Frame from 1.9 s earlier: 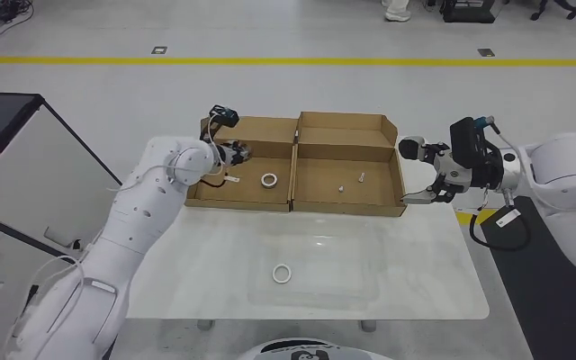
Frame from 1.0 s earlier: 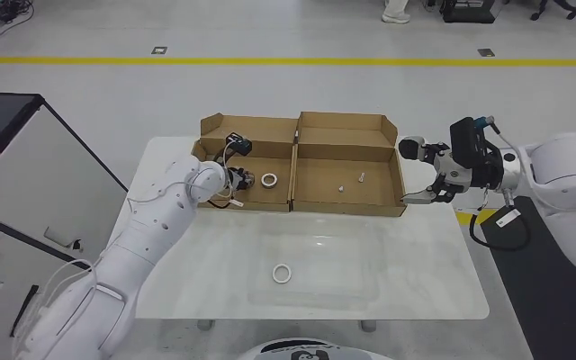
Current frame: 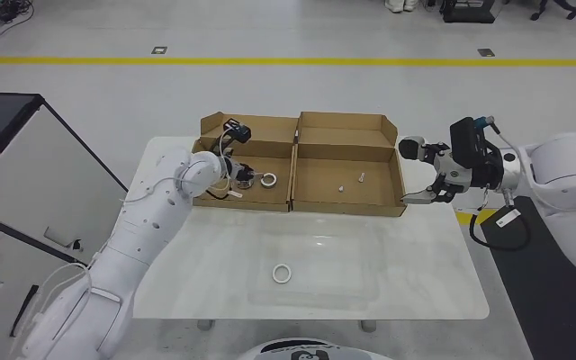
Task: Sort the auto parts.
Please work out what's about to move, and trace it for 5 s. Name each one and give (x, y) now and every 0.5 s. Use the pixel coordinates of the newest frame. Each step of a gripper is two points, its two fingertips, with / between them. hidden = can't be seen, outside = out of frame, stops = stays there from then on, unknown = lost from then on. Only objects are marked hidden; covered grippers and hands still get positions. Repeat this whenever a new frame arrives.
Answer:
robot's left gripper: (227, 156)/(263, 179) (246, 156)/(279, 193) (255, 170)/(290, 209) (255, 170)/(290, 209) (266, 189)/(299, 238) (280, 217)/(311, 268) (282, 228)/(302, 279) (283, 235)/(296, 279) (277, 239)/(285, 280) (278, 248)/(283, 274) (281, 245)/(287, 271)

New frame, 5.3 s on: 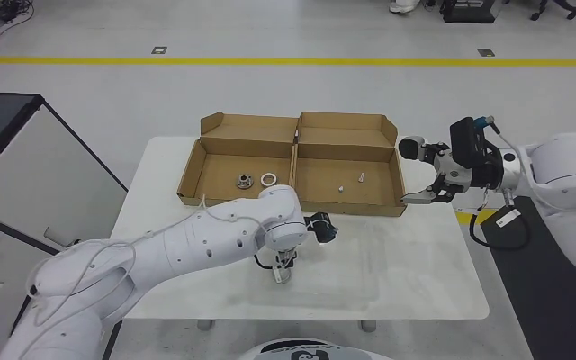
silver-white ring: (282, 274) (282, 274) (285, 273) (288, 271) (289, 271) (291, 264) (293, 256) (295, 247) (293, 234) (291, 221) (286, 214)
robot's left gripper: (281, 243)/(287, 269) (276, 249)/(281, 276) (280, 250)/(285, 275) (285, 250)/(290, 274) (286, 255)/(289, 272) (285, 264)/(286, 268) (290, 255)/(291, 255) (290, 239)/(290, 239) (297, 224)/(297, 225) (291, 206)/(291, 207) (288, 205)/(288, 206)

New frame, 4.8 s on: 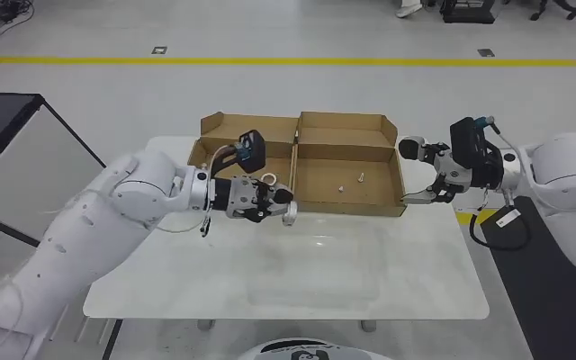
silver-white ring: (290, 213) (281, 215) (266, 214) (220, 207) (174, 204) (229, 201) (138, 165) (185, 172) (185, 171) (168, 167) (210, 150)
robot's left gripper: (293, 206)/(293, 206) (282, 205)/(282, 206) (281, 206)/(281, 206) (235, 191)/(234, 193) (197, 187)/(195, 189) (243, 188)/(243, 189) (164, 149)/(163, 150) (206, 158)/(205, 159) (207, 157)/(206, 158) (191, 153)/(190, 154) (191, 153)/(190, 154)

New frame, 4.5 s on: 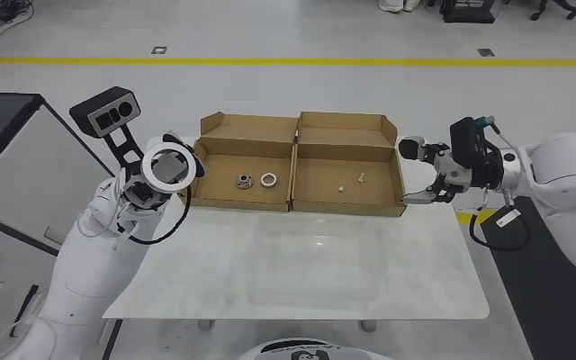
silver-white ring: (168, 167) (210, 150) (251, 132) (275, 108) (262, 103) (240, 104) (225, 135) (222, 149) (219, 163) (216, 174) (217, 177)
robot's left gripper: (191, 153)/(190, 154) (191, 153)/(190, 154) (263, 124)/(263, 124) (287, 108)/(288, 108) (263, 87)/(264, 87) (235, 107)/(235, 106) (218, 136)/(219, 136) (213, 151)/(213, 151) (209, 166)/(209, 166) (210, 175)/(210, 175) (204, 173)/(221, 175)

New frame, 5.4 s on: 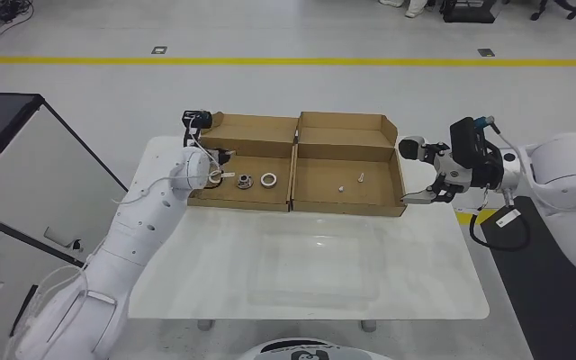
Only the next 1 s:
robot's left gripper: (192, 153)/(237, 156) (202, 126)/(250, 138) (176, 131)/(222, 164)

